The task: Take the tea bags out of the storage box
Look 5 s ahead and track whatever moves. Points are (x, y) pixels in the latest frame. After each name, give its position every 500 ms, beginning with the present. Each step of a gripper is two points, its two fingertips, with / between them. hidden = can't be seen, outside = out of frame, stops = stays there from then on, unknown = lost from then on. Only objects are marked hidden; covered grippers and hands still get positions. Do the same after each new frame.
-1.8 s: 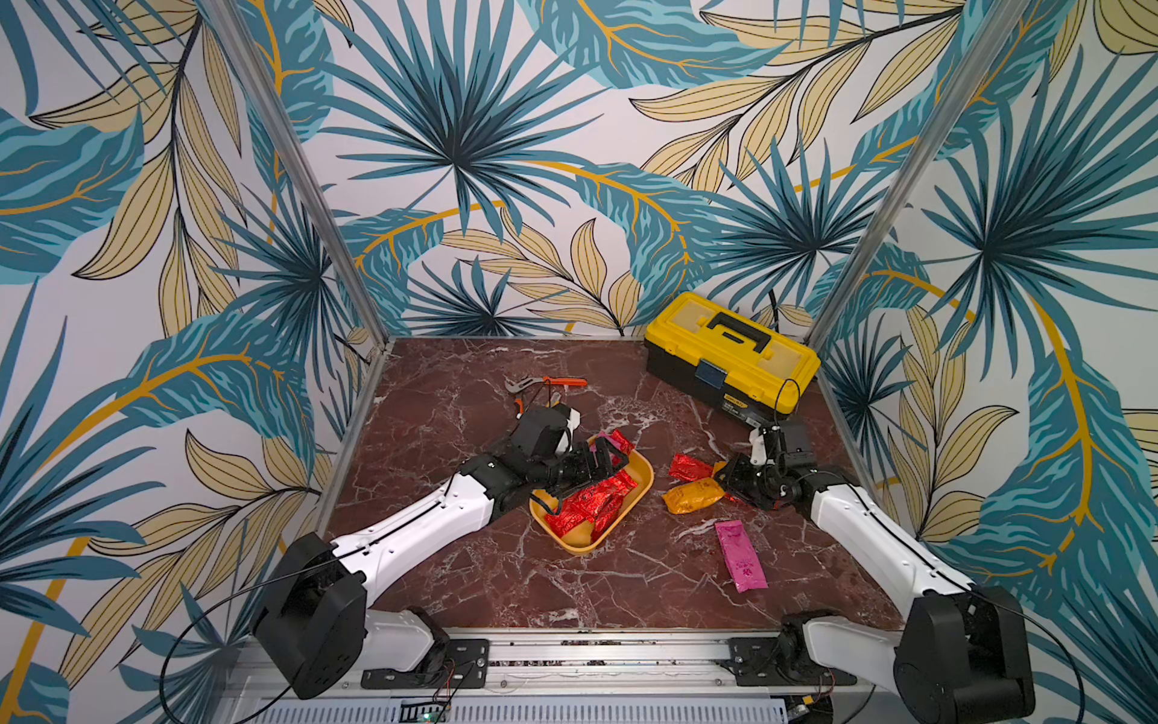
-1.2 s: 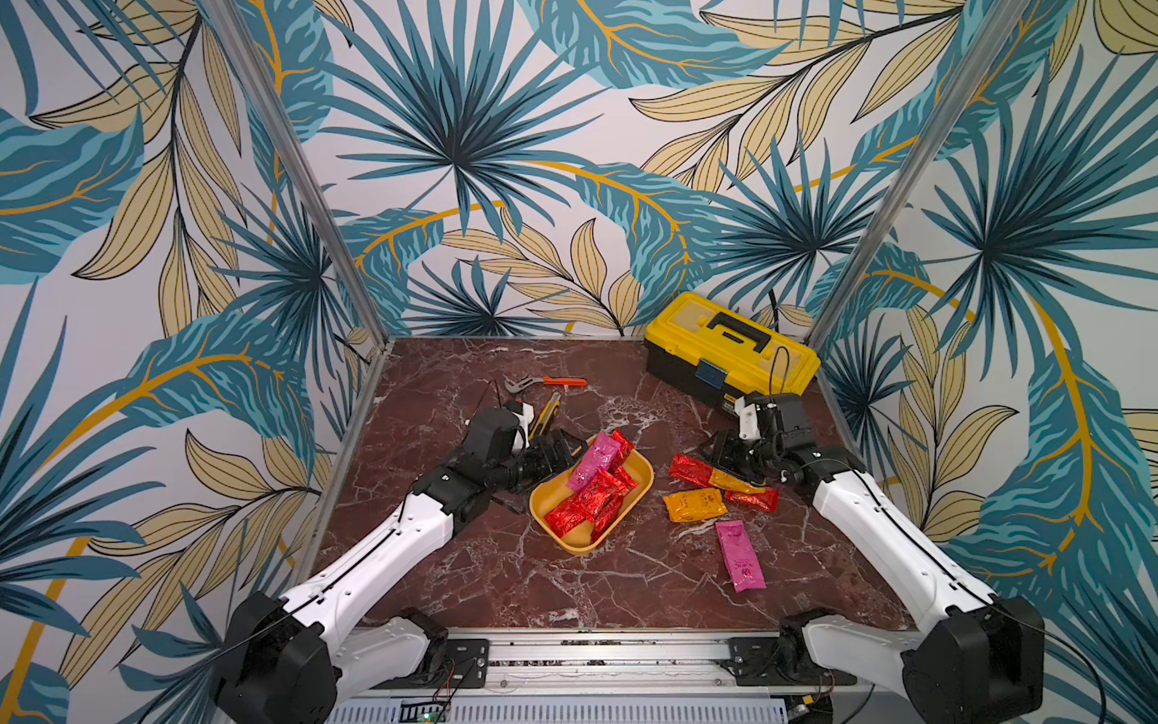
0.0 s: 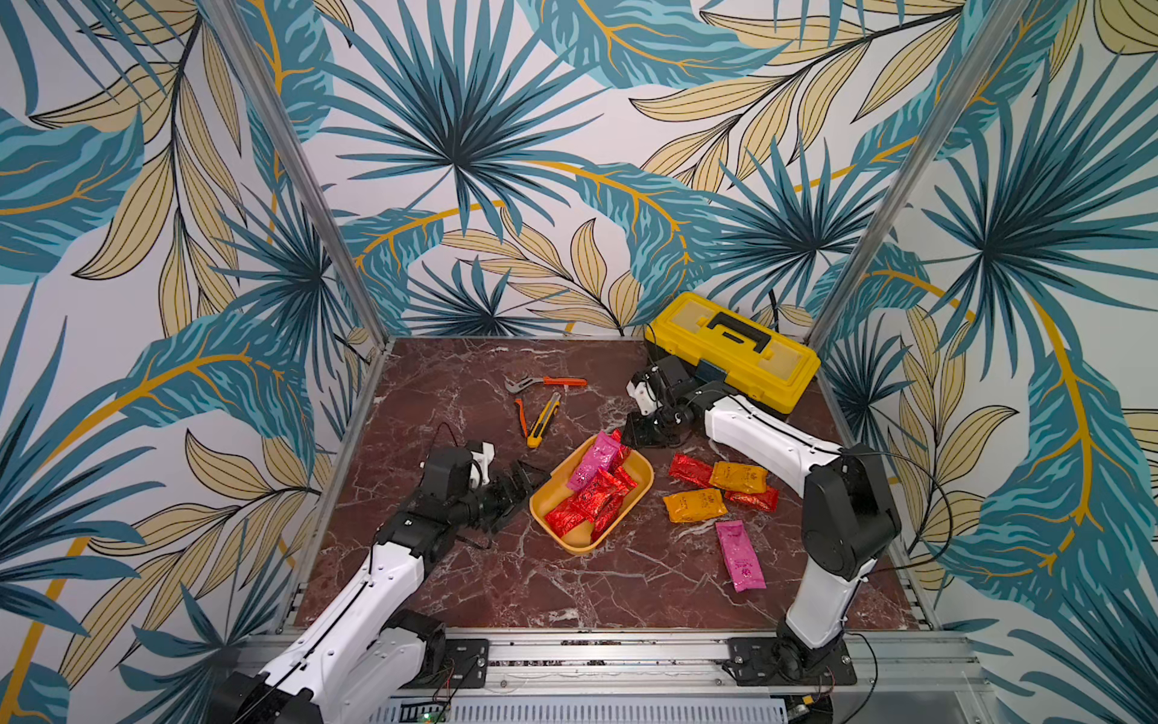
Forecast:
red tea bag: (613, 453) (612, 454) (612, 454) (612, 458) (611, 458) (610, 457) (612, 454) (646, 422) (673, 442) (675, 455) (678, 466)
robot's left gripper: (524, 503)/(548, 475) (525, 503)/(549, 476) (525, 503)/(549, 475) (525, 503)/(549, 475) (525, 504)/(549, 475) (525, 504)/(549, 475) (525, 504)/(549, 475) (528, 495)/(552, 467) (575, 491)/(607, 470) (575, 489)/(607, 468) (544, 486)/(573, 462)
robot's right gripper: (622, 442)/(633, 441) (620, 443)/(631, 442) (614, 429)/(625, 428) (611, 433)/(620, 432) (609, 437)/(618, 436) (613, 437)/(613, 437) (617, 431)/(618, 431) (659, 401)/(660, 401) (685, 423)/(686, 423) (689, 448)/(703, 452) (673, 435)/(690, 437)

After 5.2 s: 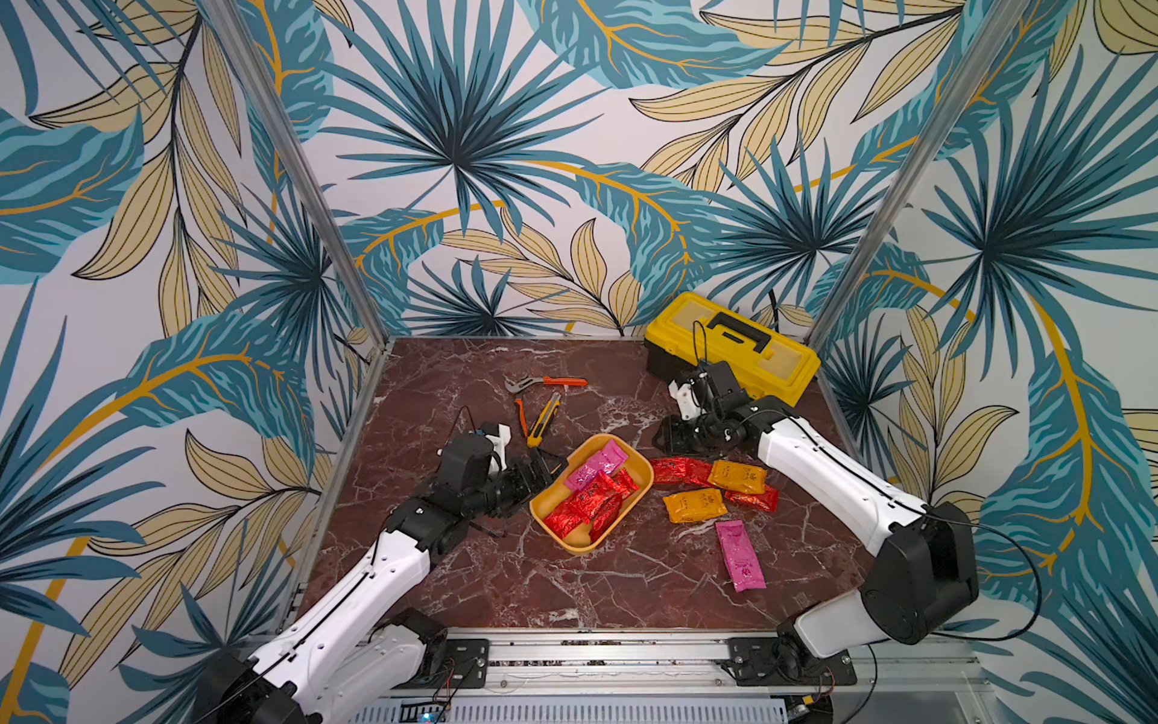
red tea bag: (597, 491) (597, 491) (595, 492) (592, 494) (590, 496) (587, 496) (583, 490) (580, 483) (625, 445) (688, 459) (704, 476)
robot's left gripper: (537, 486)/(566, 462) (532, 495)/(561, 470) (532, 496)/(561, 471) (532, 496)/(561, 471) (533, 496)/(562, 471) (533, 496)/(562, 471) (533, 498)/(562, 473) (532, 499)/(561, 474) (532, 498)/(562, 473) (586, 478)/(622, 460) (577, 466)/(613, 448)
robot's right gripper: (653, 443)/(670, 444) (615, 463)/(631, 465) (606, 477)/(622, 478) (604, 482)/(618, 482) (599, 481)/(609, 482) (600, 486)/(609, 487) (589, 480)/(590, 481) (588, 468)/(589, 468) (637, 428)/(638, 428) (713, 442)/(714, 442) (726, 468)/(732, 472)

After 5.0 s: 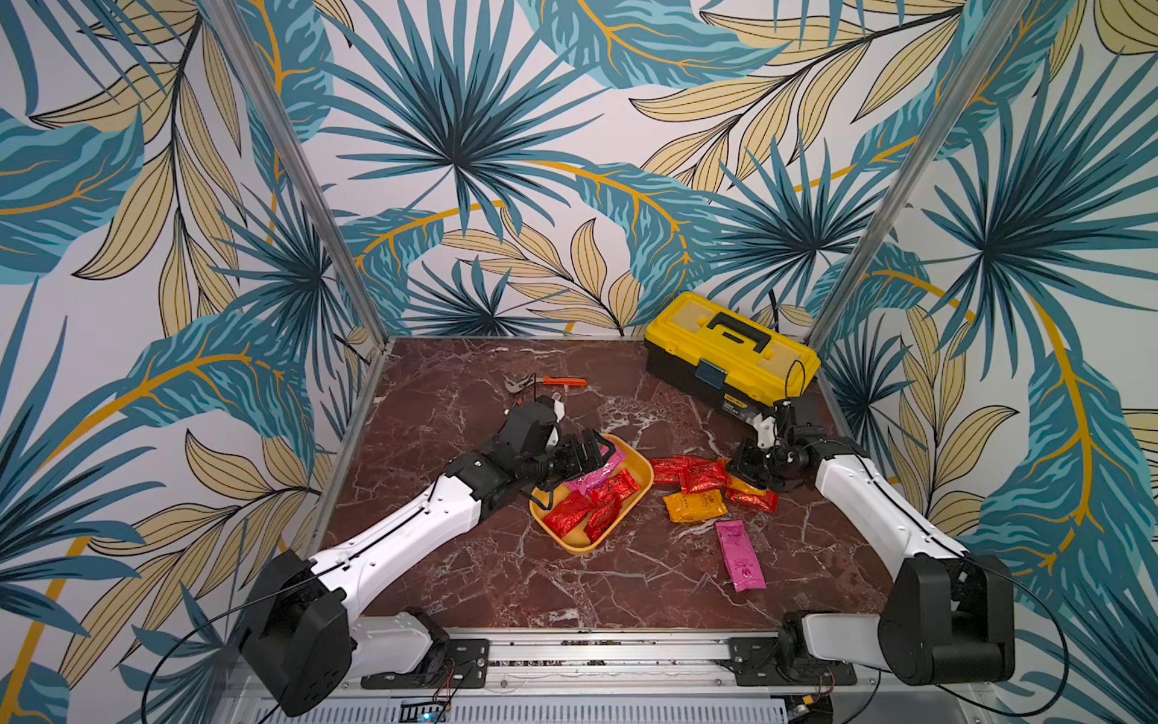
pink tea bag: (597, 471) (597, 467) (595, 467) (595, 467) (595, 467) (595, 467) (593, 467) (590, 465) (586, 463) (586, 465) (615, 431)
robot's left gripper: (577, 466)/(613, 448) (539, 474)/(577, 455) (515, 489)/(550, 465) (514, 496)/(548, 471) (513, 498)/(548, 474) (514, 499)/(548, 475) stops
robot's right gripper: (726, 468)/(732, 472) (718, 464)/(734, 471) (652, 450)/(667, 454) (616, 447)/(630, 454) (614, 436)/(629, 446) (614, 443)/(629, 453) (614, 448)/(628, 457) (609, 447)/(622, 456) (608, 448)/(614, 452) (606, 447)/(607, 448) (640, 413)/(641, 414)

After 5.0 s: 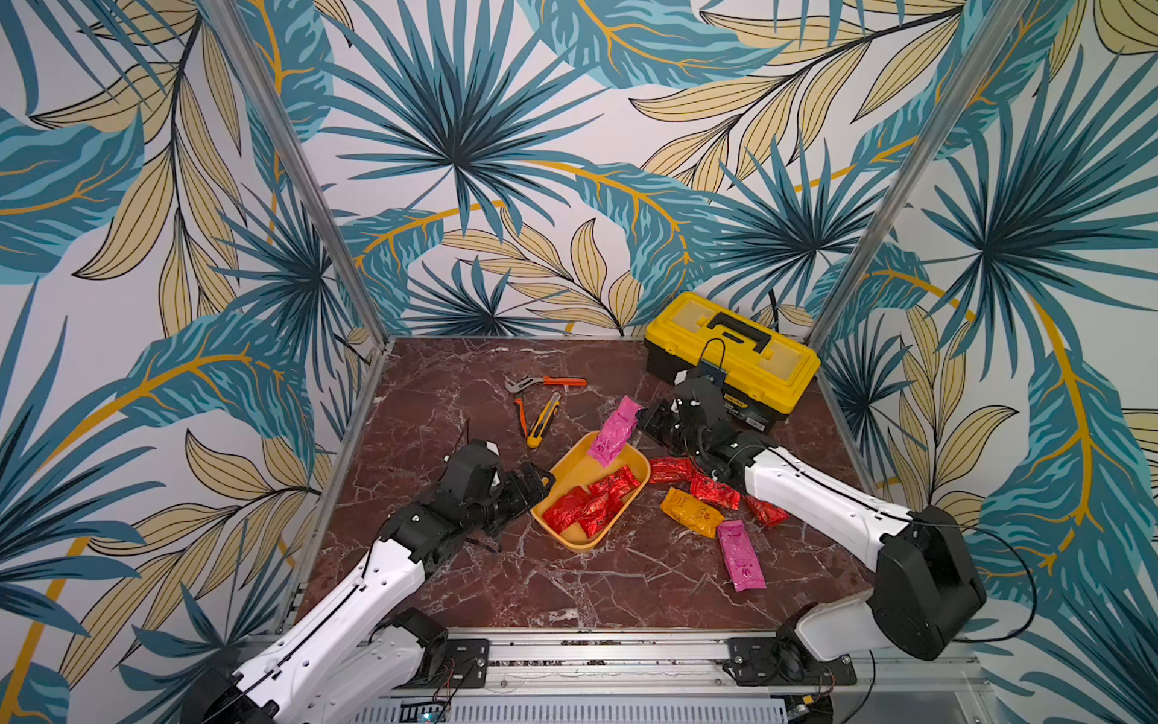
orange tea bag: (693, 512) (693, 512) (695, 530) stops
pink tea bag: (615, 431) (700, 456) (699, 486) (693, 491) stops
red tea bag: (595, 512) (595, 512) (595, 512) (595, 512) (595, 512) (595, 512) (595, 512) (592, 511) (565, 455) (535, 478) (505, 507)
robot's left gripper: (520, 506)/(553, 478) (557, 505)/(591, 481) (558, 497)/(593, 476) (562, 483)/(595, 478) (592, 481)/(617, 488) (601, 485)/(620, 492) (601, 491)/(614, 497) (608, 497)/(610, 498) (573, 434)/(575, 435) (501, 475)/(502, 475) (498, 488)/(505, 484)
robot's right gripper: (640, 413)/(641, 414) (725, 442)/(726, 443) (727, 470)/(740, 479) (727, 453)/(740, 461) (689, 455)/(699, 460) (686, 463)/(697, 469) (685, 461)/(695, 467) (685, 462)/(695, 468) (672, 459)/(682, 464) (631, 459)/(641, 463) (630, 460)/(640, 464)

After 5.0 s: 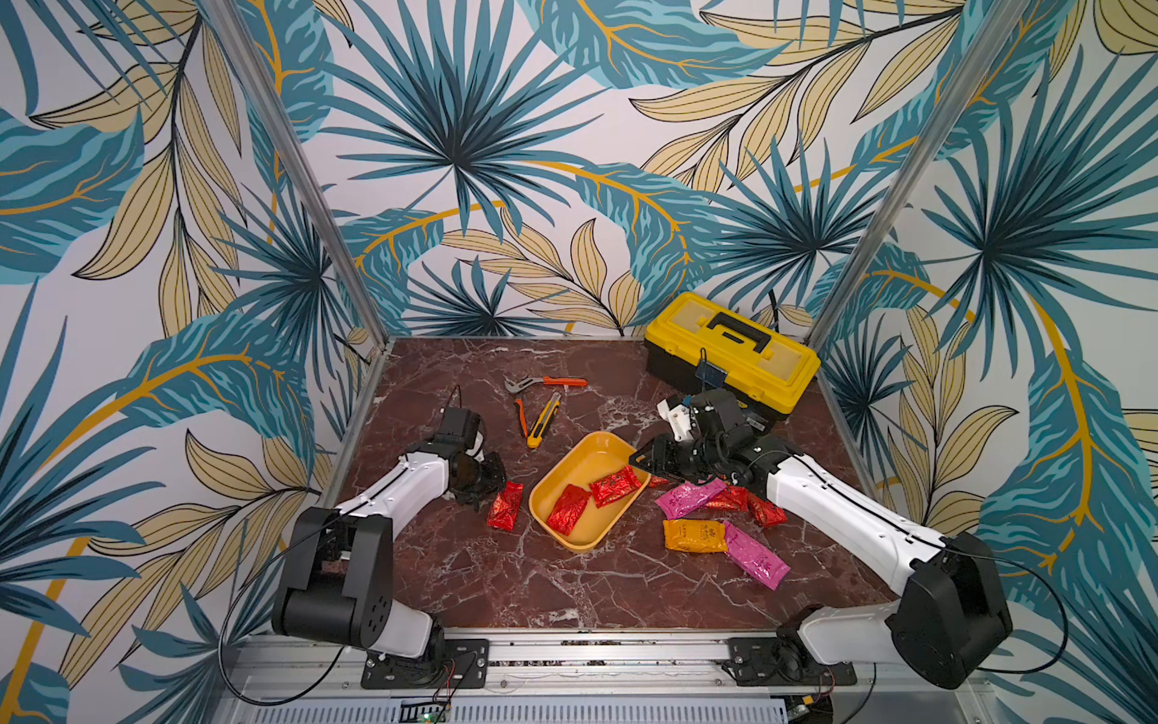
robot's left gripper: (498, 488)/(505, 484) (481, 472)/(508, 459) (542, 458)/(571, 457) (591, 460)/(618, 467) (606, 464)/(630, 473) (614, 463)/(635, 472) (621, 464)/(637, 471) (622, 472)/(630, 475) (624, 473)/(626, 474) (624, 437)/(625, 437) (590, 445)/(609, 450)
robot's right gripper: (630, 460)/(640, 464) (637, 462)/(647, 465) (649, 471)/(665, 474) (667, 485)/(687, 487) stops

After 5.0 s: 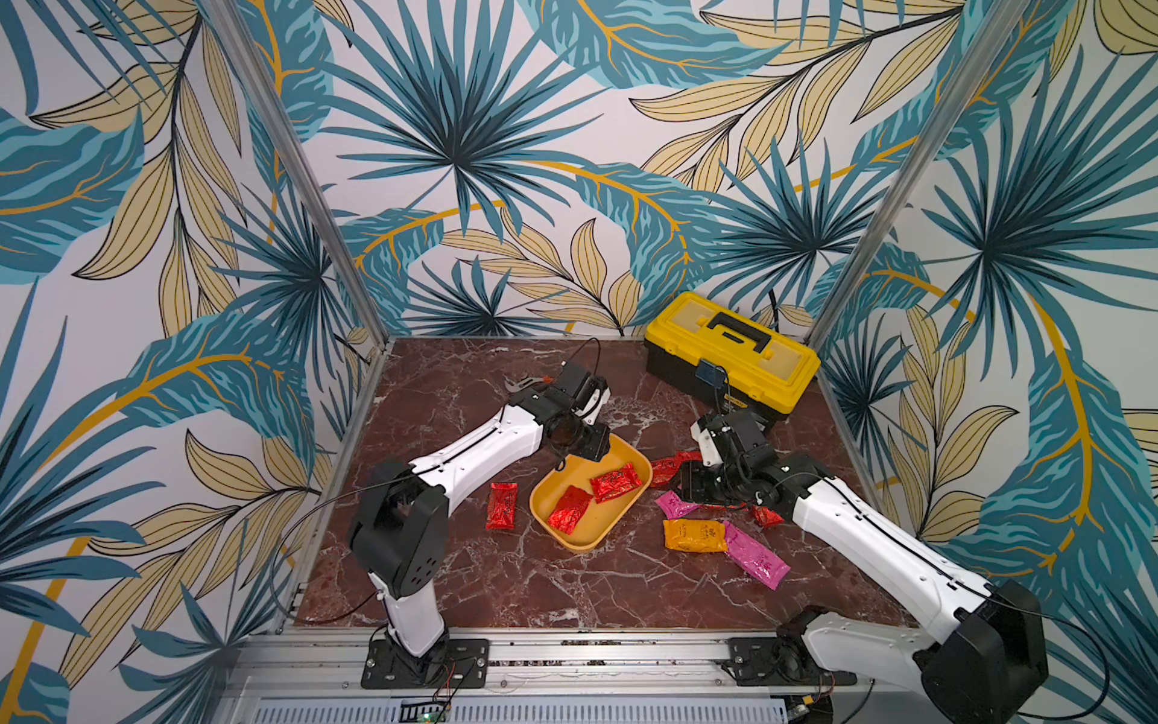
red tea bag: (615, 481) (615, 481) (615, 481) (615, 481) (622, 481) (632, 484) (633, 484) (606, 449) (521, 455) (510, 489) (534, 486)
robot's left gripper: (590, 445)/(609, 450) (578, 486)/(594, 483) (585, 477)/(599, 472) (584, 484)/(601, 477) (598, 474)/(614, 466) (614, 468)/(617, 466) (616, 467)/(617, 466) (584, 431)/(585, 430) (486, 438)/(487, 437) (483, 482)/(486, 478) (472, 489)/(489, 466)
robot's right gripper: (670, 485)/(690, 487) (670, 485)/(690, 487) (672, 483)/(692, 485) (674, 482)/(694, 483) (675, 481)/(695, 483) (675, 480)/(694, 481) (675, 478)/(694, 480) (673, 476)/(693, 478) (662, 468)/(681, 470) (634, 463)/(652, 466) (596, 481)/(612, 483)

